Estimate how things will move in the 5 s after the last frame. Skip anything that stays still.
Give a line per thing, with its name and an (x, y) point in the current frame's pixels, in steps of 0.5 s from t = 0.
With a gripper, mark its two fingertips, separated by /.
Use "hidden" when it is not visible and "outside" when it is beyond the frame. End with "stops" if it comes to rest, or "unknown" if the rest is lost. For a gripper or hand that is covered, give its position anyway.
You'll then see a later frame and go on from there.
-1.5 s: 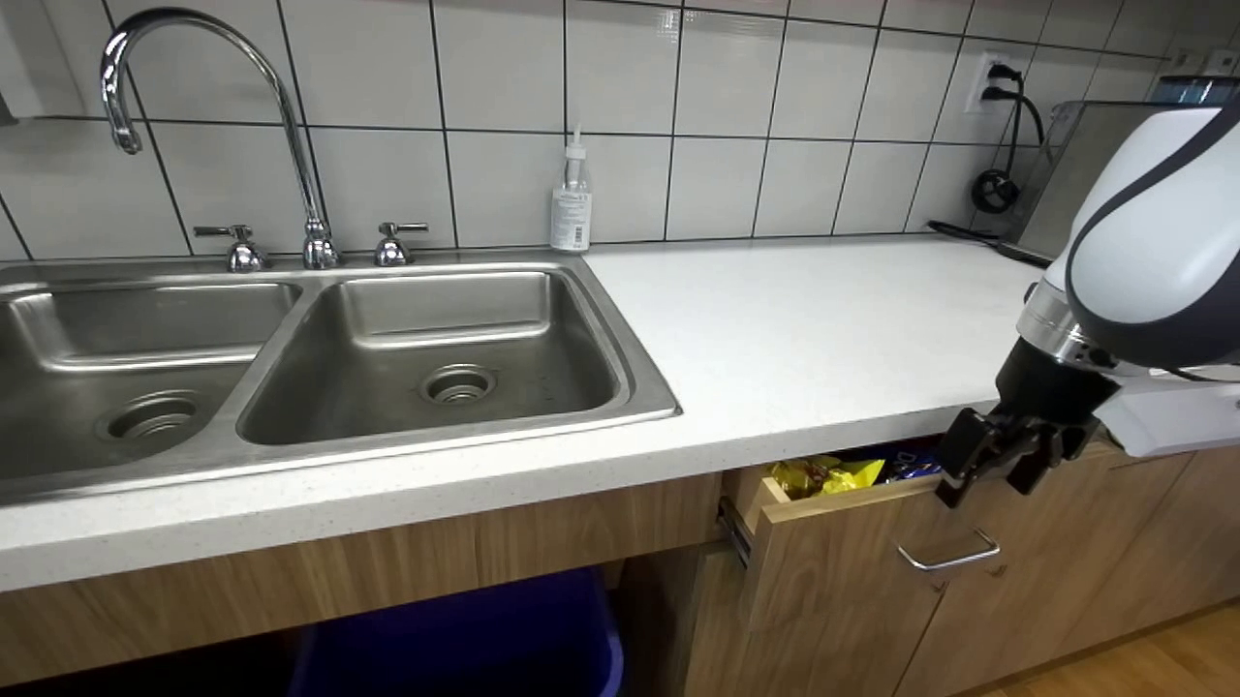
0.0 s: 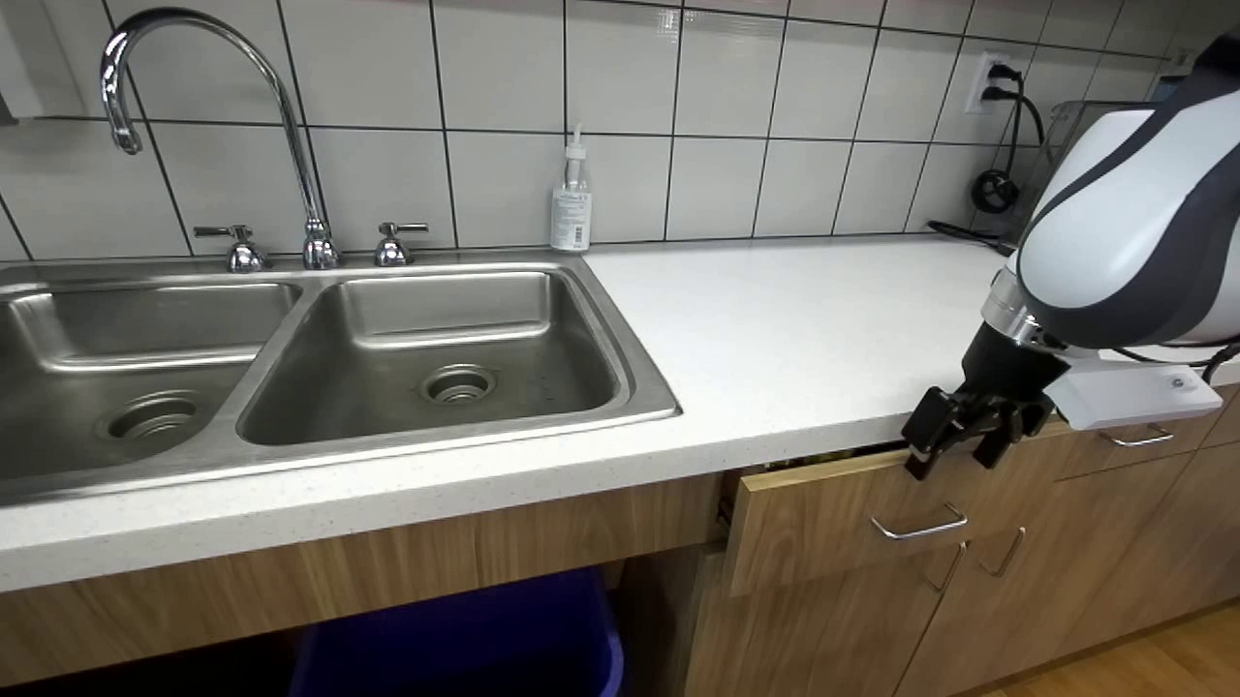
gripper: (977, 462)/(917, 476) (977, 462)/(917, 476) (976, 461)/(916, 475) (974, 455)/(914, 469) (978, 461)/(919, 476) (1009, 471)/(946, 488) (1048, 453)/(981, 468) (1077, 416)/(1009, 430) (1096, 389)/(1027, 402) stops

